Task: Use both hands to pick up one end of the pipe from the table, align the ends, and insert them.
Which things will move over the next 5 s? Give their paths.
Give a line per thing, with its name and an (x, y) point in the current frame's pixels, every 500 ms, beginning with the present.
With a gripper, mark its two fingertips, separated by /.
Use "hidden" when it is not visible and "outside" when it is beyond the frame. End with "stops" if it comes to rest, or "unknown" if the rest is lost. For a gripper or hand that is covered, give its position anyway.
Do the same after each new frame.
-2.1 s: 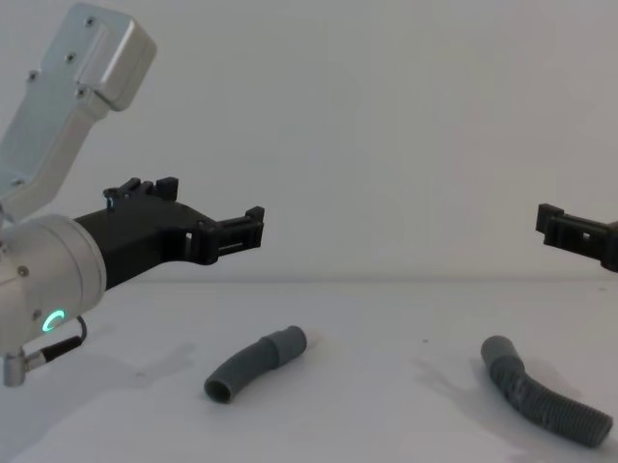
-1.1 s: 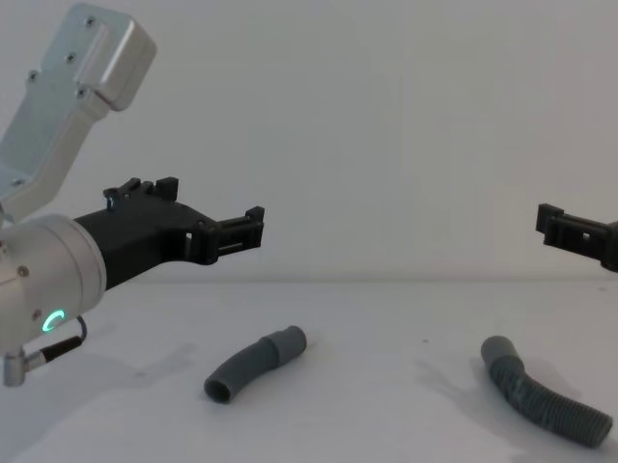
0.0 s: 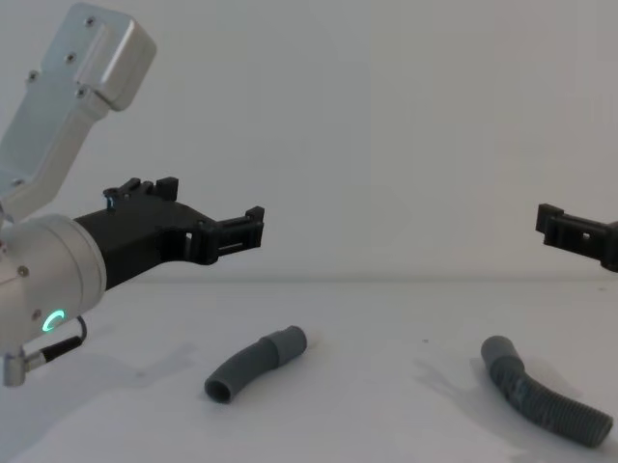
robot's left gripper: (178, 185)/(258, 218) (190, 183)/(269, 215) (222, 215)/(295, 242) (239, 255)/(309, 277) (242, 277)/(311, 301) (236, 307)/(306, 333) (225, 329)/(296, 355) (224, 335)/(293, 362) (230, 335)/(297, 364) (232, 339)/(299, 369) (232, 342)/(298, 371)
robot's right gripper: (543, 209)/outside (530, 218)/(614, 204) (520, 243)/(602, 227) (517, 287)/(599, 270) (512, 306)/(593, 288) (511, 320)/(591, 301) (501, 340)/(579, 319) (492, 361)/(569, 336) (486, 378)/(562, 349) (480, 394)/(555, 363) (477, 397)/(551, 365)

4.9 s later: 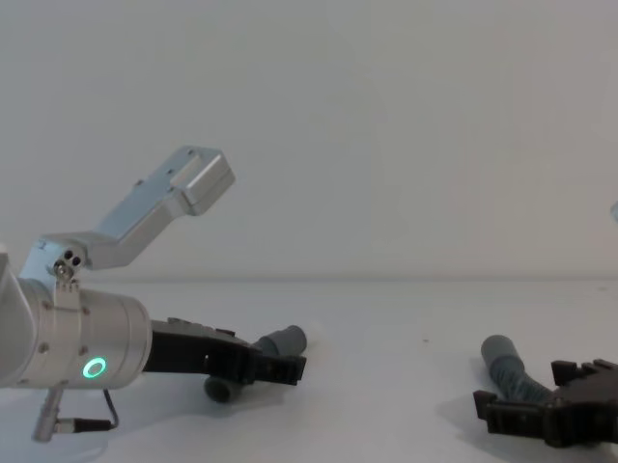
gray hose with white connector: (259, 361) (258, 360) (271, 350) (270, 349) (269, 348) (268, 347) (268, 347) (266, 347) (262, 345) (257, 344) (247, 341)
gray corrugated hose: (539, 397) (538, 397) (537, 397) (529, 399) (523, 400) stops
robot's left gripper: (232, 340)/(298, 370) (218, 350)/(285, 379) (210, 355)/(278, 383) (208, 356)/(276, 385) (208, 358)/(275, 385) (210, 359)/(272, 385) (213, 360)/(269, 384) (216, 362)/(266, 382) (219, 363)/(262, 381) (222, 364)/(259, 379) (225, 366)/(255, 378)
robot's right gripper: (478, 397)/(552, 365) (476, 399)/(551, 366) (488, 393)/(536, 372) (507, 386)/(523, 379) (513, 384)/(521, 381) stops

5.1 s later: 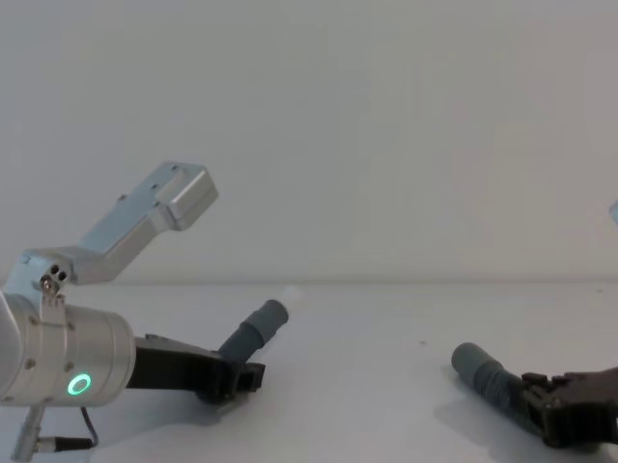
gray hose with white connector: (245, 340) (246, 340) (247, 339) (252, 321) (257, 304) (265, 289) (272, 284) (268, 292) (275, 294) (282, 295) (289, 296)
gray corrugated hose: (520, 399) (520, 399) (520, 399) (521, 397) (521, 396) (523, 374) (525, 323) (527, 276) (520, 290) (512, 304) (505, 317)
robot's left gripper: (226, 366)/(254, 378) (228, 367)/(251, 377) (228, 367)/(250, 376) (227, 365)/(249, 375) (233, 340)/(253, 353) (249, 295)/(264, 313) (251, 297)/(261, 320) (245, 298)/(252, 322) (247, 292)/(254, 317) (260, 295)/(264, 321) (268, 296)/(271, 323)
robot's right gripper: (513, 384)/(521, 381) (514, 384)/(521, 381) (514, 384)/(521, 381) (513, 384)/(521, 381) (513, 384)/(521, 381) (516, 355)/(523, 352) (523, 299)/(530, 294) (529, 262)/(535, 256) (530, 263)/(535, 254) (518, 280)/(523, 271) (516, 313)/(519, 303)

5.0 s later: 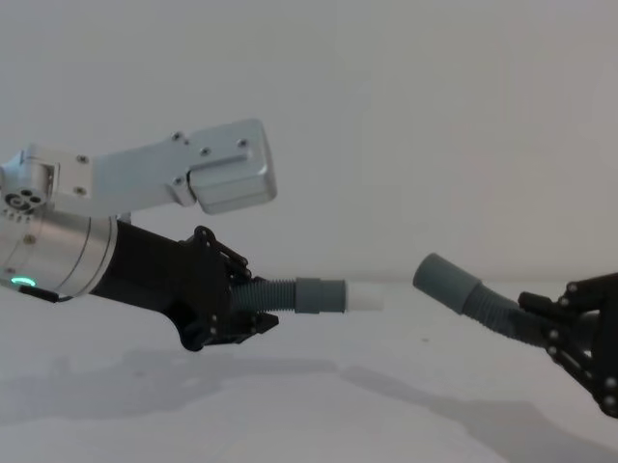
gray corrugated hose: (505, 317) (495, 330) (483, 335) (477, 331) (476, 331) (478, 332) (478, 332) (473, 329) (469, 325) (468, 318) (463, 313)
robot's right gripper: (516, 313)/(519, 303) (509, 327)/(511, 317) (493, 341)/(495, 331) (485, 328)/(486, 318) (485, 338)/(486, 328) (488, 336)/(489, 327) (488, 337)/(489, 327) (483, 338)/(484, 328) (480, 326)/(480, 317) (479, 318)/(479, 309) (475, 315)/(475, 305)

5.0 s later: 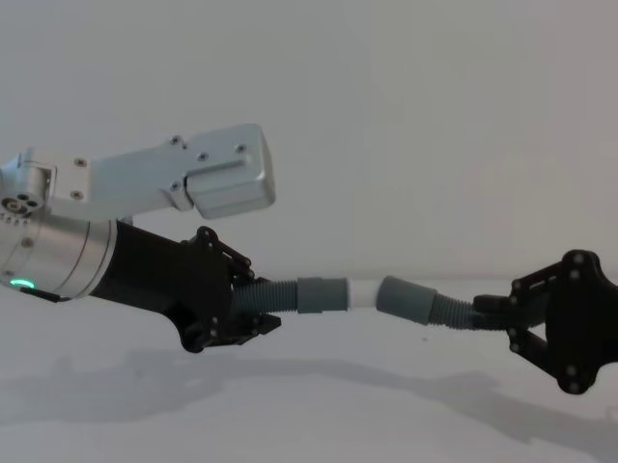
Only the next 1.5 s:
gray corrugated hose: (463, 313) (457, 305) (452, 296) (450, 294)
robot's right gripper: (475, 315)/(475, 305) (467, 308)/(467, 298) (462, 299)/(462, 290) (461, 296)/(461, 287)

